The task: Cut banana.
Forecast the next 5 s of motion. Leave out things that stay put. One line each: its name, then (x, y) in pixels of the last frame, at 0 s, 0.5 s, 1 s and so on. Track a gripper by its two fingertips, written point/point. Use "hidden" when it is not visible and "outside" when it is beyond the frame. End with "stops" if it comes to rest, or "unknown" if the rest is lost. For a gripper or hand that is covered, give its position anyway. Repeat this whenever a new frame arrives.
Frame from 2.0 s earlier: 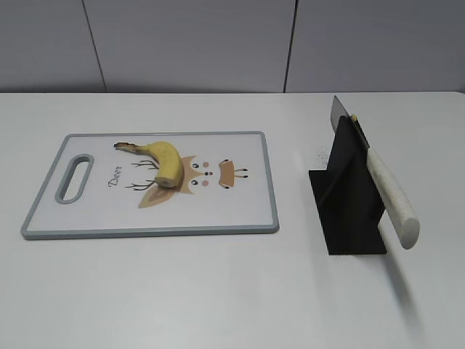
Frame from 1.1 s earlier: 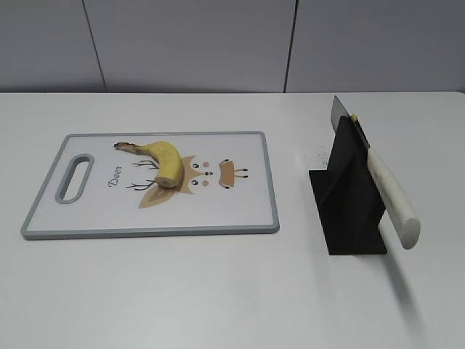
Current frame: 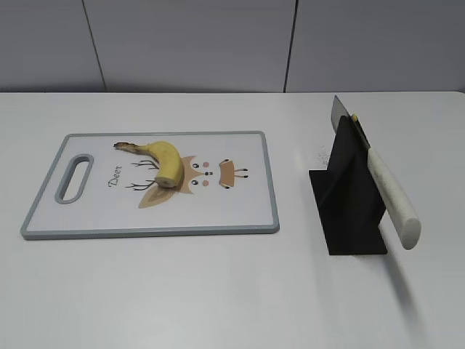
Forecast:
white-handled knife: (375, 166) (375, 166) (375, 166) (375, 166) (375, 166) (377, 163) (381, 155) (391, 138) (408, 111) (409, 84) (375, 64)
robot's right gripper: outside outside (442, 185)/outside (389, 207)/(439, 207) (372, 221)/(409, 222) (379, 225)/(394, 225) (381, 217)/(397, 218) (392, 192)/(408, 193) (428, 159)/(446, 160) (452, 153)/outside (455, 107)/outside

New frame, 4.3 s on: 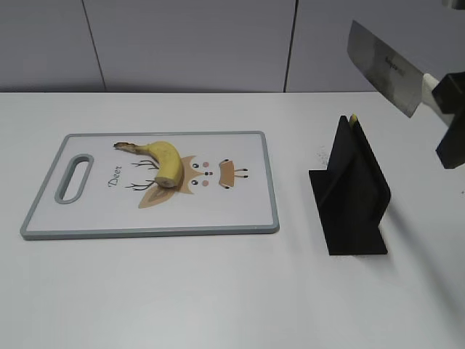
white-handled knife: (421, 92) (387, 71) (354, 51) (319, 31) (267, 39) (231, 63) (204, 71) (193, 80) (197, 95) (199, 114) (200, 129)
robot's left gripper: outside outside outside outside outside (47, 12)/(59, 65) (83, 45)/(88, 92) (94, 61)/(97, 88) (107, 103)/(107, 105) (115, 124)/(115, 127) (120, 141)/(120, 143)
robot's right gripper: (450, 157)/outside (457, 129)/outside (438, 93)/(448, 84) (383, 76)/(388, 66) (351, 76)/(352, 65) (316, 91)/(315, 82) (279, 97)/(278, 88) (269, 104)/(268, 96) (270, 115)/(269, 107) (266, 132)/(266, 124) (260, 145)/(260, 138)

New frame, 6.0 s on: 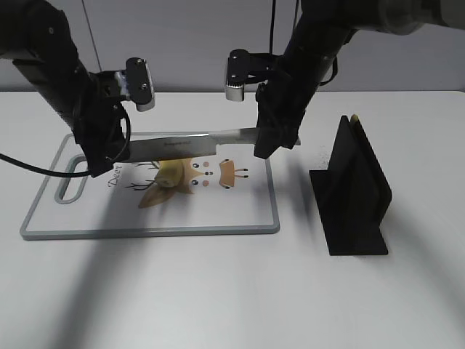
white-handled knife: (201, 144) (202, 152) (202, 155) (198, 166) (195, 156) (191, 145) (190, 141) (191, 134) (197, 118) (210, 88) (241, 75)
banana with stem: (158, 159) (158, 159) (159, 154) stops
banana slice: (166, 180) (166, 180) (168, 176) (167, 177) (160, 167) (153, 157) (150, 154) (148, 147) (156, 134) (168, 103) (189, 84)
robot's left gripper: (127, 153)/(127, 155) (129, 164)/(129, 166) (132, 164)/(132, 166) (132, 175)/(132, 177) (130, 172)/(130, 174) (117, 151)/(117, 152) (112, 147)/(112, 148) (114, 123)/(116, 146) (73, 51)/(91, 95) outside/(15, 7) outside
robot's right gripper: (259, 154)/(259, 147) (260, 164)/(259, 156) (259, 168)/(258, 161) (256, 193)/(255, 185) (254, 191)/(253, 184) (249, 167)/(249, 159) (250, 166)/(249, 158) (251, 158)/(250, 150) (252, 131)/(252, 123) (264, 102)/(267, 95) (279, 91)/(285, 86)

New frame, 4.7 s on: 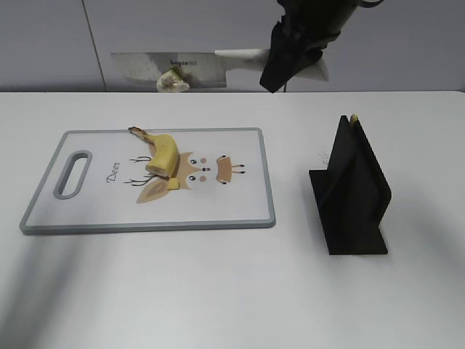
white-handled knife: (217, 69) (260, 79) (308, 85) (359, 88) (410, 90) (410, 118) (401, 128) (391, 145) (387, 153) (385, 160) (386, 171)
banana slice: (172, 81) (202, 86) (244, 82) (296, 69) (347, 64) (355, 89) (352, 102) (348, 120) (348, 123) (349, 124) (353, 127)
robot's right gripper: (267, 87)/(272, 81) (299, 112)/(307, 108) (322, 117)/(334, 115) (366, 130)/(381, 129) (431, 136)/(448, 137) (426, 159)/(443, 162) (405, 162)/(422, 164) (397, 188)/(413, 189) (385, 211)/(400, 213) (389, 213)/(405, 214) (390, 219)/(405, 220)

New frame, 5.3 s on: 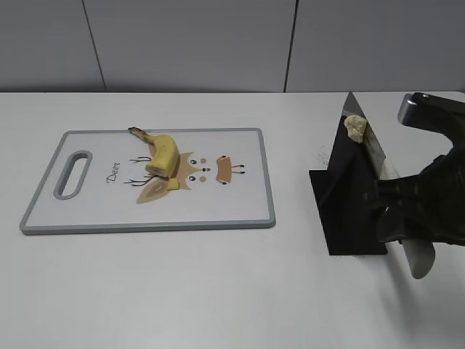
banana slice: (355, 128) (285, 191) (282, 194) stops
robot's right gripper: (386, 233)/(401, 236) (376, 238)/(392, 240) (382, 239)/(398, 240) (361, 226)/(415, 232) (404, 107)/(461, 101) outside outside outside outside stops

